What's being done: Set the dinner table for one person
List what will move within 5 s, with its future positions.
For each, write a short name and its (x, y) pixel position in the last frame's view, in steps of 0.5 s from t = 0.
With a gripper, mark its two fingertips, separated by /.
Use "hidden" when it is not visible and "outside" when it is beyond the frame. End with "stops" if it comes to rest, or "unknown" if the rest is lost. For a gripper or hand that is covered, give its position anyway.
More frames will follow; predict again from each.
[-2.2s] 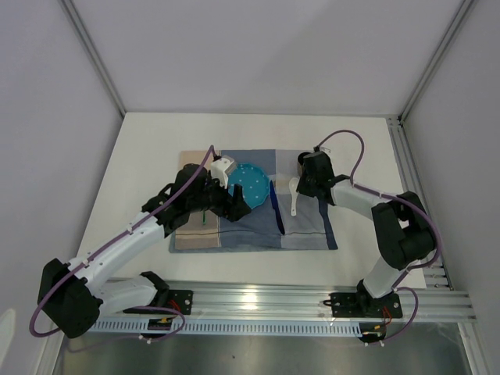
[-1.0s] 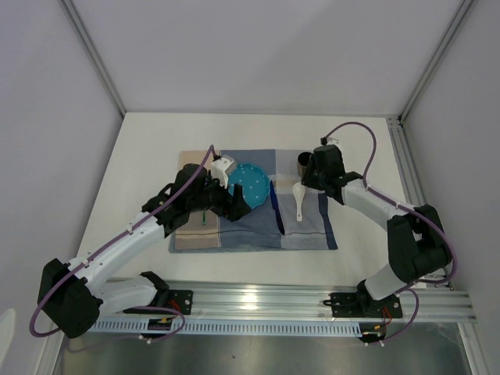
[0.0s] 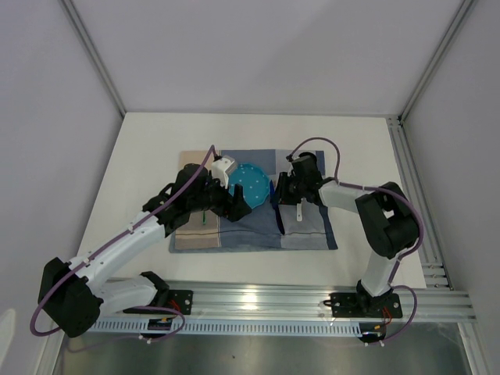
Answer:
robot's left gripper: (234, 199)/(251, 210) (234, 199)/(251, 210) (234, 199)/(251, 210) (234, 199)/(251, 210) (234, 199)/(251, 210) (234, 199)/(251, 210) (234, 199)/(251, 210) (219, 174)/(243, 187) (201, 152)/(229, 158) (199, 180)/(226, 182) (192, 191)/(219, 190)
robot's right gripper: (271, 201)/(276, 201) (271, 201)/(275, 202) (272, 201)/(277, 202) (272, 202)/(277, 202) (268, 201)/(273, 201) (270, 196)/(272, 196) (274, 194)/(274, 194) (295, 195)/(296, 195) (300, 186)/(302, 186) (277, 204)/(301, 199) (269, 195)/(288, 190)

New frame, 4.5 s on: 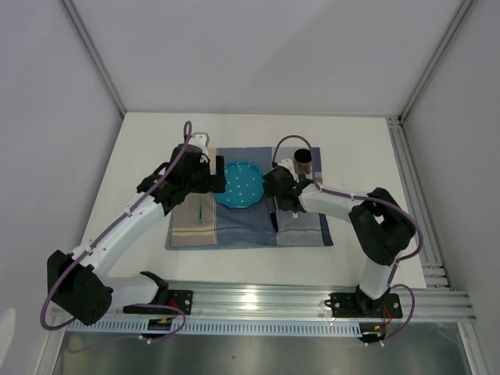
robot's left gripper: (198, 180)/(224, 181) (192, 192)/(219, 191) (193, 196)/(220, 196) (192, 198)/(220, 198) (193, 198)/(220, 198) (194, 199)/(221, 198) (195, 197)/(221, 197) (195, 197)/(221, 197) (195, 198)/(222, 198) (199, 202)/(225, 203) (213, 228)/(237, 232)
robot's right gripper: (277, 204)/(301, 199) (268, 194)/(287, 189) (266, 198)/(280, 194) (268, 197)/(274, 196) (268, 197)/(273, 196) (269, 197)/(273, 197) (270, 197)/(273, 196) (276, 197)/(278, 197) (279, 189)/(280, 189) (282, 192)/(293, 192) (278, 217)/(281, 216)

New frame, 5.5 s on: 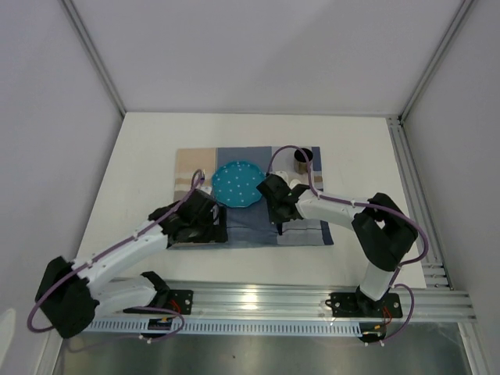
robot's left gripper: (200, 238)/(226, 237) (177, 250)/(198, 236) (171, 257)/(189, 242) (167, 254)/(178, 244) (169, 247)/(175, 242) (173, 243)/(174, 242) (177, 244)/(178, 243) (176, 247)/(179, 245) (173, 246)/(173, 246) (170, 241)/(170, 241) (170, 244)/(170, 244)
robot's right gripper: (276, 219)/(277, 219) (279, 215)/(279, 215) (281, 215)/(282, 215) (286, 215)/(287, 215) (299, 223)/(300, 223) (307, 226)/(307, 226) (315, 232)/(317, 232) (314, 232)/(317, 232) (315, 232)/(318, 232) (320, 231)/(324, 231) (323, 229)/(331, 231)

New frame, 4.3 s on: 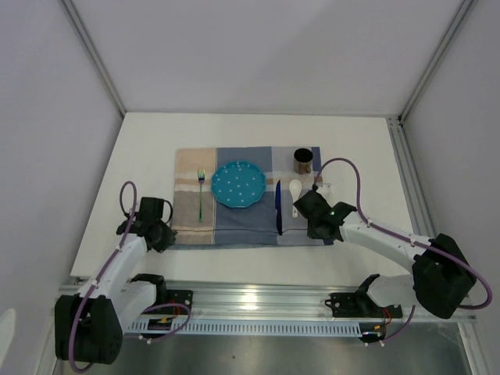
robot's right gripper: (316, 232)/(319, 232) (322, 229)/(328, 230) (324, 233)/(329, 234) (323, 234)/(326, 234) (323, 234)/(326, 235) (323, 234)/(327, 235) (323, 234)/(327, 235) (323, 235)/(327, 236) (324, 235)/(328, 236) (326, 235)/(330, 237) (327, 235)/(332, 237)

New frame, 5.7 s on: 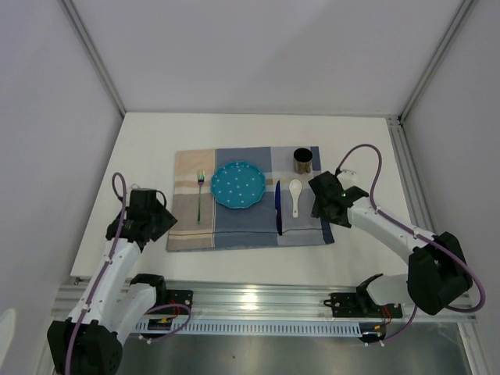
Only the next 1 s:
robot's left gripper: (164, 229)/(174, 221) (173, 172)/(189, 170) (179, 184)/(197, 184)
robot's right gripper: (322, 214)/(342, 220) (319, 181)/(340, 187) (327, 184)/(349, 188)

